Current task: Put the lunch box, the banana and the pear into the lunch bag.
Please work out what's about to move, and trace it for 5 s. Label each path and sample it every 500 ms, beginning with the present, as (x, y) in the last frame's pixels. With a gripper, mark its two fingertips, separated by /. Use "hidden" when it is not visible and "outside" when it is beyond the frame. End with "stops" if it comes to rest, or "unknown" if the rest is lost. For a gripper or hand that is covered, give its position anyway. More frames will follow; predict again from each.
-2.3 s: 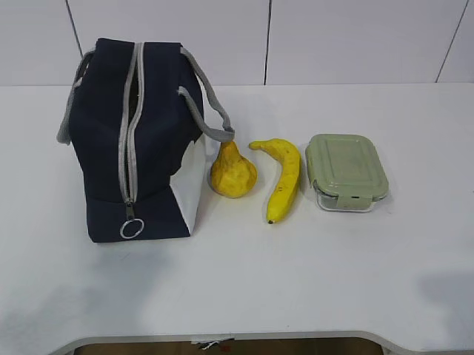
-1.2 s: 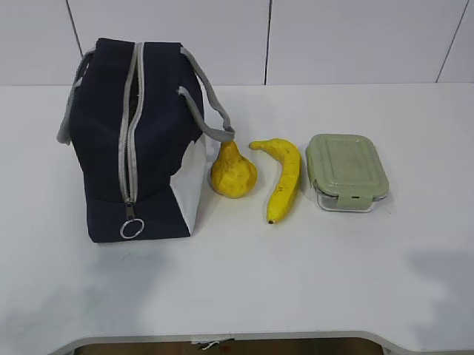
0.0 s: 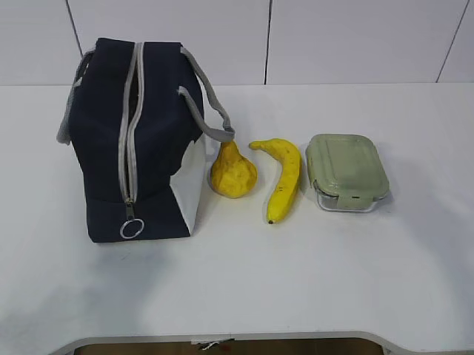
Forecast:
robot's right gripper: outside (438, 107)/(464, 121) (448, 114)/(466, 132) (428, 137)/(443, 155) (419, 131)/(442, 158) (406, 140)/(426, 163) (386, 139)/(404, 160) (373, 147)/(389, 169) (370, 156)/(385, 176) (361, 153)/(374, 173) (352, 158)/(365, 180)

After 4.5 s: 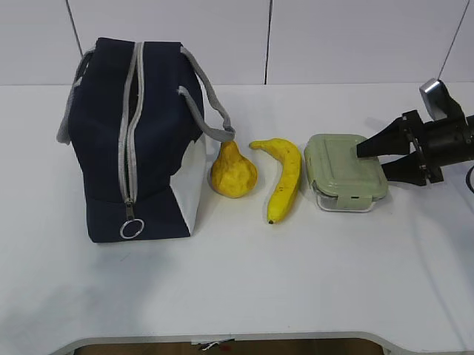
green-lidded lunch box: (346, 172) (343, 172) (340, 172) (339, 172) (342, 172) (348, 163) (356, 127) (331, 81) (281, 57) (236, 45) (225, 39)
robot's left gripper: outside outside outside outside outside outside outside outside outside (42, 73)/(73, 72) (87, 90)/(101, 90)
robot's right gripper: (360, 153)/(373, 174) (352, 158)/(365, 180) (353, 160)/(363, 177) (354, 160)/(362, 176) (355, 160)/(363, 176) (362, 151)/(372, 166) (372, 115)/(383, 133) (355, 57)/(363, 80) (299, 38)/(306, 64) (260, 25)/(267, 55) (254, 15)/(259, 46)

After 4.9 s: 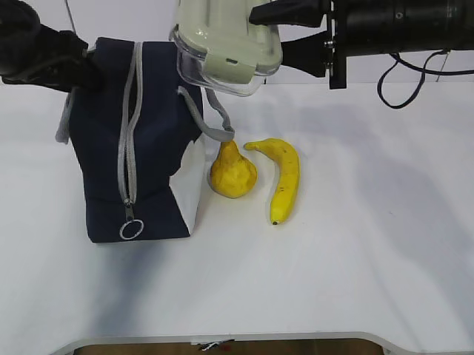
navy lunch bag: (138, 141) (145, 131) (149, 124) (152, 117) (158, 116) (152, 124) (147, 132) stops
green-lidded lunch box: (227, 41) (220, 36) (222, 49) (221, 73) (187, 87) (178, 105) (169, 122) (167, 124) (165, 127) (160, 137) (161, 143)
robot's left gripper: (76, 80)/(103, 80) (99, 66)/(100, 66) (126, 33)/(127, 33) (151, 20)/(152, 20) (152, 18)/(154, 17) (163, 50)/(164, 50) (168, 64)/(169, 64) (168, 65)/(169, 65) (169, 65)/(170, 65) stops
robot's right gripper: (253, 20)/(260, 51) (253, 6)/(258, 39) (249, 36)/(259, 62) (237, 61)/(252, 82) (185, 71)/(200, 89) (185, 115)/(199, 131) (181, 109)/(192, 126) (180, 111)/(191, 129) (179, 115)/(192, 134) (177, 118)/(192, 140) (180, 117)/(194, 141)

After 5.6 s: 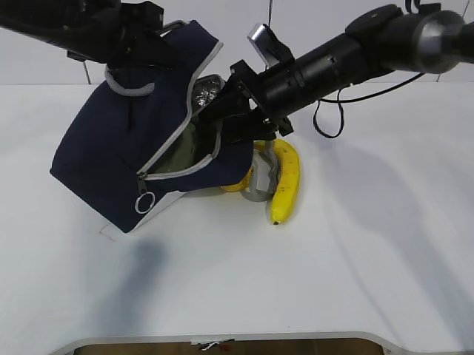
navy lunch bag: (153, 130) (153, 130) (153, 130) (153, 130) (153, 130) (153, 130) (153, 130) (154, 129) (157, 126) (164, 124) (166, 122)
yellow pear: (233, 167) (233, 167) (233, 167) (233, 167) (233, 167) (233, 167) (234, 167) (234, 167) (237, 167) (242, 162) (242, 162)
yellow banana: (281, 176) (281, 176) (281, 176) (281, 176) (281, 176) (293, 173) (298, 148) (296, 98) (272, 78) (252, 103) (245, 106)
robot's left gripper: (174, 60)/(175, 59) (174, 59)/(175, 59) (176, 62)/(177, 62) (176, 62)/(177, 62) (176, 62)/(177, 62) (176, 62)/(177, 62) (176, 63)/(177, 62) (176, 63)/(177, 62) (179, 51)/(180, 51) (182, 40)/(183, 39) (181, 35)/(182, 35)
robot's right gripper: (205, 121)/(224, 139) (252, 95)/(278, 104) (302, 108)/(334, 111) (286, 138)/(315, 142) (281, 162)/(309, 166) (287, 173)/(304, 175) (299, 140)/(313, 140) (312, 95)/(328, 95) (275, 72)/(291, 75) (251, 98)/(267, 101) (249, 98)/(265, 102)

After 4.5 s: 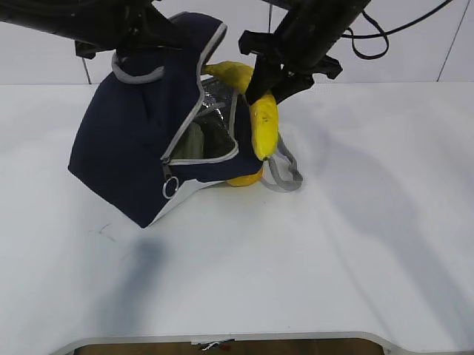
navy lunch bag: (164, 124) (166, 122) (167, 123) (167, 124) (167, 124) (166, 124) (156, 128) (147, 137) (144, 139) stops
yellow banana: (251, 104) (245, 106) (224, 106) (214, 104) (205, 134) (203, 133) (193, 121) (184, 114) (180, 116) stops
green-lidded lunch box: (171, 146) (172, 146) (172, 146) (173, 146) (171, 146) (169, 147) (161, 148) (153, 150) stops
robot's left gripper: (182, 39)/(183, 39) (181, 35)/(182, 35) (184, 40)/(185, 39) (185, 40)/(186, 39) (184, 39)/(185, 38) (178, 40)/(178, 39) (138, 56)/(139, 55) (105, 86)/(106, 85) (102, 91)/(103, 91) stops
robot's right gripper: (252, 98)/(267, 102) (249, 99)/(264, 103) (225, 100)/(239, 107) (214, 93)/(228, 102) (204, 83)/(226, 98) (224, 72)/(247, 86) (258, 93)/(283, 98) (262, 102)/(286, 107) (241, 120)/(267, 123) (238, 133)/(263, 136) (237, 130)/(262, 132)

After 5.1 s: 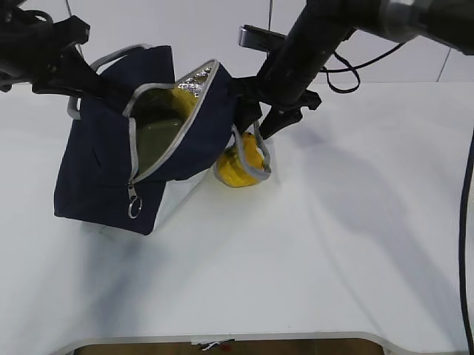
navy lunch bag: (144, 141) (145, 141) (146, 141) (147, 141) (147, 141) (148, 141) (149, 140) (150, 137) stops
yellow pear: (241, 161) (241, 161) (241, 160) (242, 155) (249, 140) (252, 117) (223, 69) (196, 80) hidden hidden hidden
yellow banana: (179, 118) (179, 118) (180, 118) (181, 118) (181, 118) (182, 119) (183, 120) (187, 122) stops
robot's left gripper: (102, 93)/(103, 92) (101, 93)/(103, 92) (101, 93)/(102, 93) (101, 94)/(103, 93) (102, 95)/(103, 94) (102, 95)/(103, 94) (105, 92)/(106, 91) (116, 80)/(116, 79) (120, 75)/(120, 74) (116, 79)/(117, 78) (116, 80)/(117, 79)
robot's right gripper: (237, 132)/(262, 134) (235, 147)/(259, 149) (238, 147)/(255, 148) (240, 138)/(255, 140) (245, 122)/(261, 123) (255, 99)/(272, 100) (239, 39)/(257, 44) (200, 63)/(217, 71) (177, 81)/(208, 92) (234, 91)/(266, 90) (230, 131)/(261, 131)

